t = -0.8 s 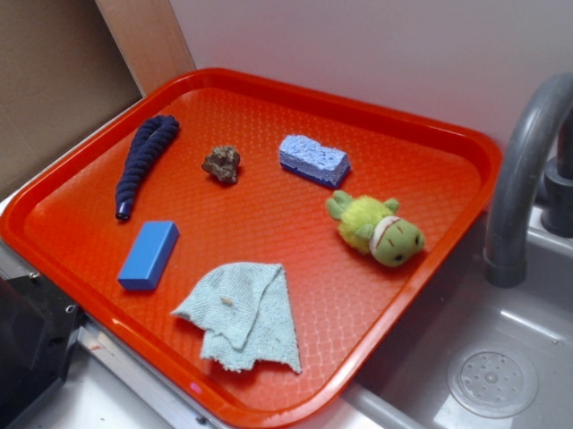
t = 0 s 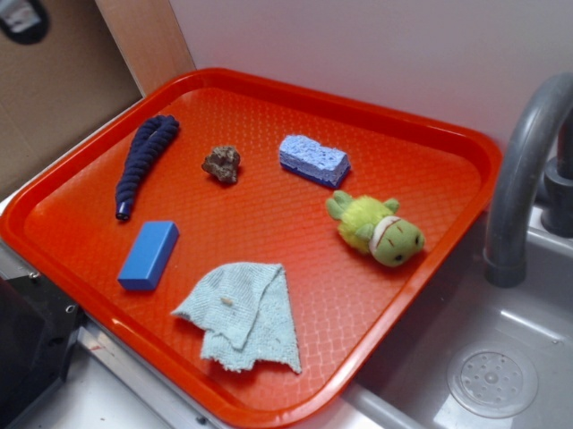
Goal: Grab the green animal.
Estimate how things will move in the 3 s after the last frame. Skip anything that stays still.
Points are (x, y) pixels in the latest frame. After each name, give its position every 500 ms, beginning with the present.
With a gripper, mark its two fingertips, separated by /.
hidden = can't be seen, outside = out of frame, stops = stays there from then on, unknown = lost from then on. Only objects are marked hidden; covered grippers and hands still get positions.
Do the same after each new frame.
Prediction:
green plush animal: (376, 229) (376, 229) (376, 229) (341, 204) (283, 162) (225, 120) (190, 95)
blue sponge: (314, 161) (313, 160) (313, 159) (310, 158) (305, 157) (301, 155) (298, 155)
black robot gripper: outside outside (343, 248)/(378, 197) (320, 227)/(346, 179) (281, 192)/(293, 148) (242, 157)/(240, 118) (218, 136)/(208, 100)

